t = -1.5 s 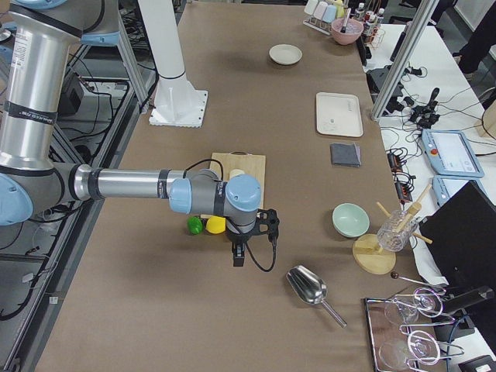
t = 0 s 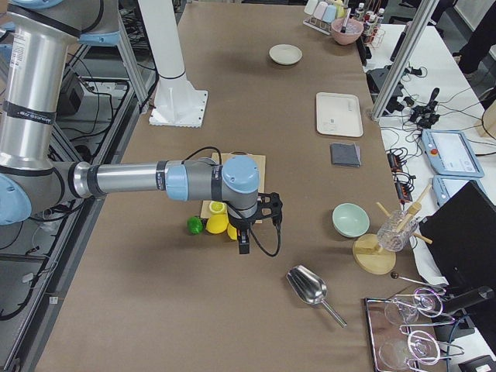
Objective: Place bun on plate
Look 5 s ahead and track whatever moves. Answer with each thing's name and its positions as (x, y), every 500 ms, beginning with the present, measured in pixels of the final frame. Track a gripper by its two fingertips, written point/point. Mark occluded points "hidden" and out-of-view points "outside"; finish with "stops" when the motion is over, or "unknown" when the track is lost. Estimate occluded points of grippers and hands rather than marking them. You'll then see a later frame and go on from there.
round cream plate: (285, 54) (285, 54) (285, 54) (285, 54) (285, 54) (285, 54) (285, 54) (285, 54) (285, 55) (284, 65) (282, 76)
robot's left gripper: outside outside outside outside/(286, 5) (287, 25)/(283, 30) (284, 38)/(280, 43) (285, 42)/(282, 46) (284, 44)/(282, 47) (284, 46)/(283, 49) (290, 49)/(289, 49) (287, 61)/(287, 61)
robot's right gripper: (244, 221)/(246, 248) (254, 220)/(256, 248) (248, 221)/(251, 250) (254, 214)/(255, 241) (260, 205)/(259, 229) (262, 195)/(261, 216) (265, 192)/(264, 213) stops

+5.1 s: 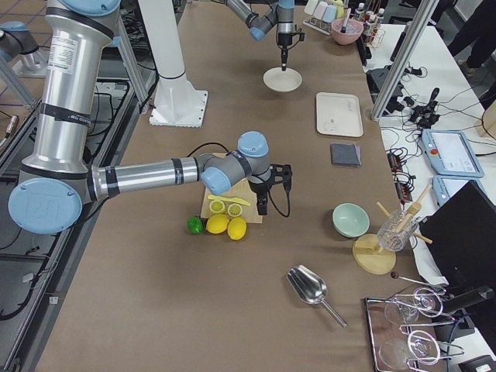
round cream plate: (282, 79) (272, 94) (263, 108) stops
small pale bun: (237, 175) (237, 175) (237, 175) (237, 175) (237, 175) (237, 175) (237, 175) (237, 175) (237, 175) (241, 168) (247, 154)
robot's left gripper: (282, 70)/(282, 70) (266, 92)/(266, 92) (267, 88)/(266, 90) (283, 61)/(284, 64) (297, 33)/(296, 37) (299, 18)/(297, 23) (299, 17)/(296, 22) (299, 17)/(296, 22) (299, 17)/(297, 22) (300, 15)/(298, 20) outside/(298, 4)
robot's right gripper: (265, 193)/(264, 213) (265, 192)/(264, 213) (268, 186)/(268, 207) (268, 171)/(266, 190) (260, 165)/(258, 183) (249, 162)/(246, 178) (239, 163)/(238, 178) (237, 166)/(237, 182) (238, 171)/(237, 182) (242, 169)/(242, 171) (252, 146)/(251, 148)

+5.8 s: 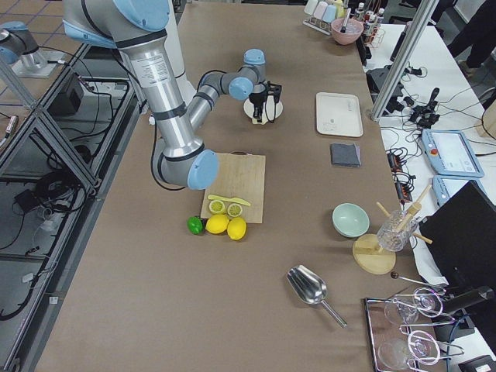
small pale bun: (259, 119) (261, 101) stops
robot's right gripper: (263, 114)/(263, 115) (264, 100)/(263, 102) (260, 95)/(257, 104) (265, 93)/(261, 104) (276, 92)/(272, 104) (287, 112)/(285, 126) (295, 157)/(296, 174) (271, 214)/(273, 238) (246, 239)/(245, 266) (242, 243)/(240, 271) (242, 244)/(239, 272)

